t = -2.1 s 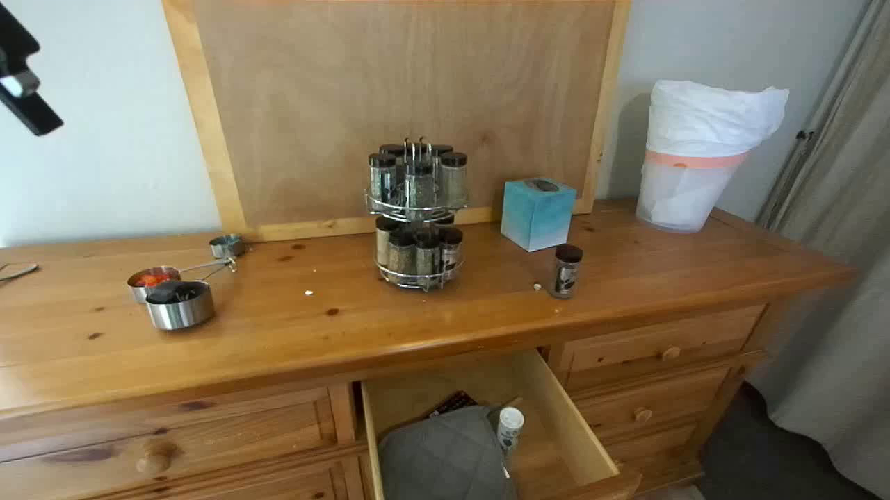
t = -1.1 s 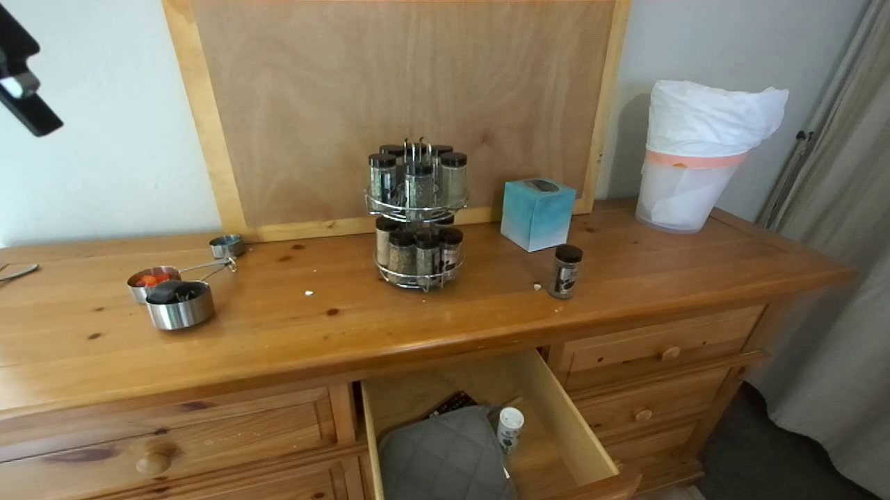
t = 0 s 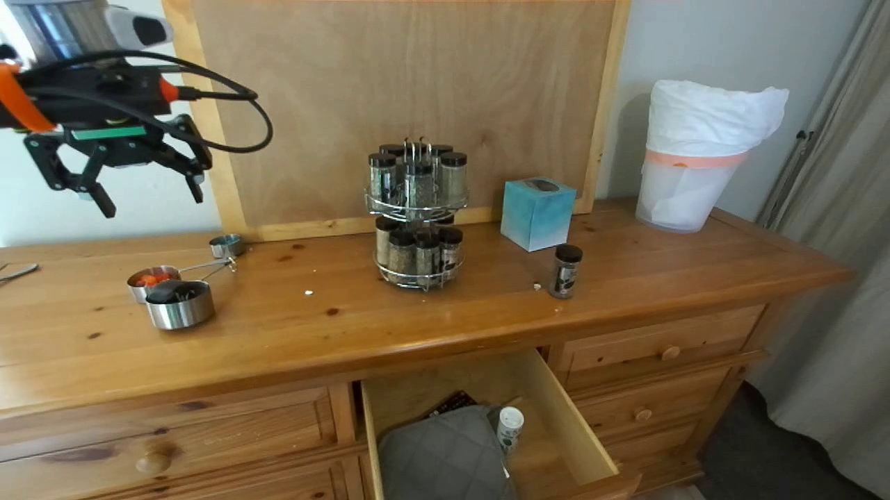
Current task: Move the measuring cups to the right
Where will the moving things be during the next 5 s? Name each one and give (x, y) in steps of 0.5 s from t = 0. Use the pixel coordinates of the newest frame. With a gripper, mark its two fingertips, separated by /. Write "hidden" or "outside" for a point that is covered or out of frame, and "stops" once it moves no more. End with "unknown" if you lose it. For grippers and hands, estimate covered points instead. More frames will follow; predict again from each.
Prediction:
gripper: (200, 200)/(120, 214) (197, 235)/(122, 243) (199, 238)/(126, 245) (203, 237)/(132, 245) (235, 244)/(172, 251) (242, 248)/(187, 251) (246, 266)/(194, 265) (245, 270)/(193, 260) (241, 271)/(193, 252) (238, 276)/(194, 253) (227, 273)/(193, 250)

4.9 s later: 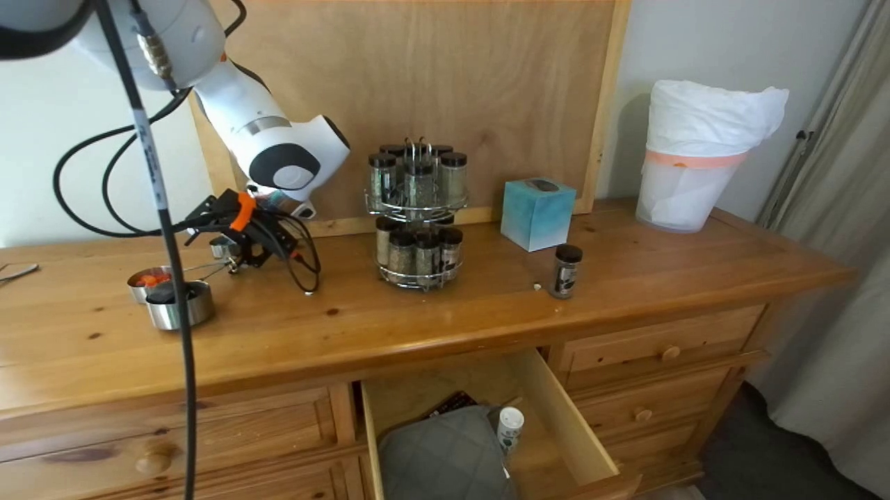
set of metal measuring cups: (181, 289) (177, 293) (173, 295) (167, 297) (164, 297) (163, 297) (160, 297) (152, 297) (138, 297) (131, 294) (121, 285)
gripper: (232, 274)/(192, 249) (216, 272)/(198, 259) (203, 269)/(201, 267) (196, 272)/(193, 269) (203, 279)/(180, 260) (203, 279)/(185, 264) (202, 279)/(188, 267) (196, 274)/(188, 267) (193, 273)/(186, 267) (187, 271)/(181, 264) (179, 262)/(173, 255)

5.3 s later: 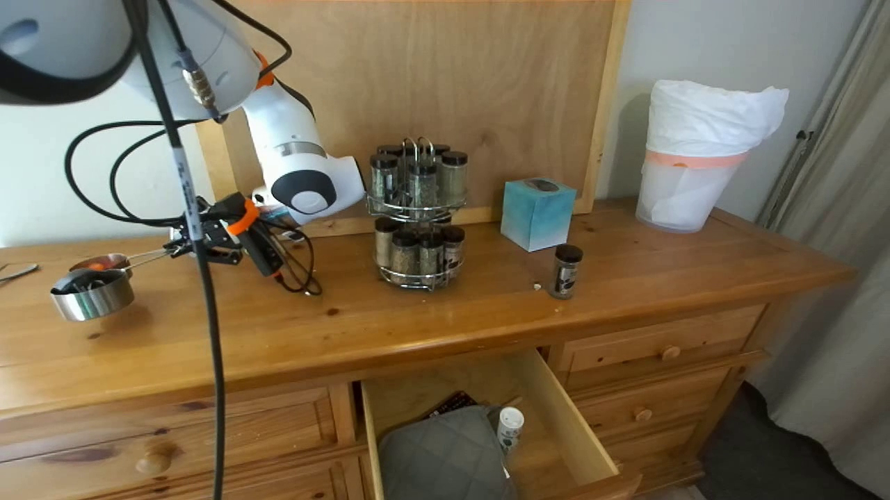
set of metal measuring cups: (115, 281) (110, 279) (89, 263) (66, 242) (60, 209) (83, 173) (118, 142) (194, 140) (285, 138) (309, 135) (333, 133)
gripper: (175, 259)/(169, 252) (168, 255)/(162, 248) (151, 241)/(144, 234) (133, 218)/(126, 209) (124, 188)/(115, 179) (178, 156)/(171, 145) (222, 131)/(215, 119) (292, 133)/(286, 120) (366, 134)/(362, 122) (406, 130)/(403, 118) (412, 131)/(410, 119)

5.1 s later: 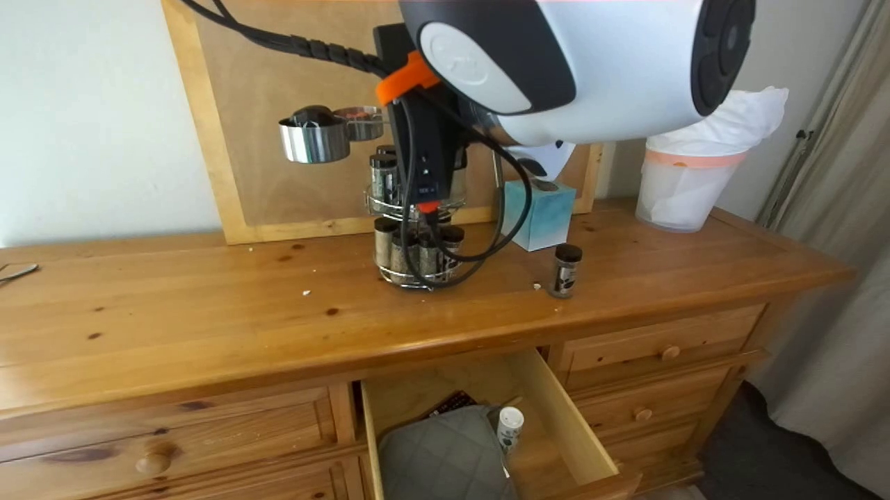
set of metal measuring cups: (339, 132) (341, 126) (375, 89) (456, 72) (533, 99) (575, 140) (600, 180) (589, 220) (578, 245) (576, 251) hidden
gripper: (412, 131)/(410, 119) (412, 133)/(410, 121) (443, 92)/(442, 79) (520, 71)/(520, 58) (593, 110)/(595, 99) (654, 152)/(657, 141) (664, 194)/(667, 184) (646, 223)/(648, 214) (639, 254)/(640, 246) (637, 258)/(638, 250) (625, 267)/(625, 259)

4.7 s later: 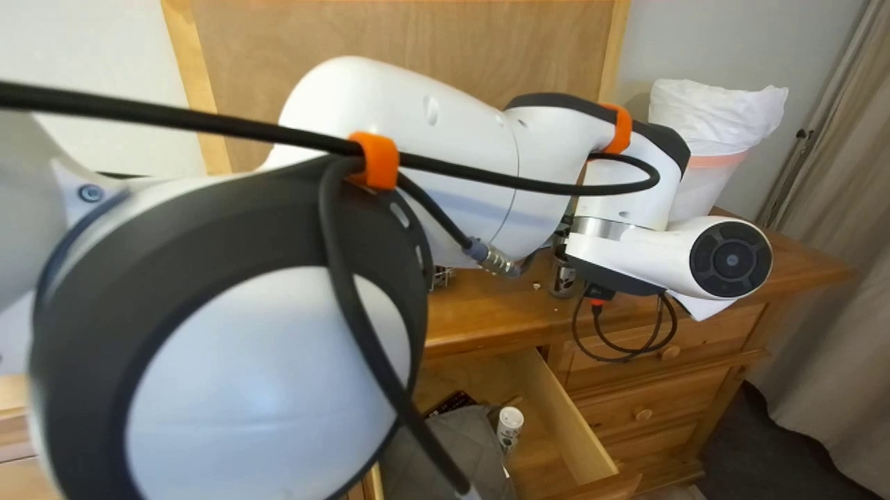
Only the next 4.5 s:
gripper: (637, 258)/(638, 250) (613, 266)/(614, 258) (599, 263)/(599, 255) (591, 266)/(591, 258) (588, 284)/(583, 254) (603, 287)/(592, 243) (629, 271)/(613, 225) (666, 194)/(629, 145) (645, 146)/(594, 107) (604, 138)/(550, 114)

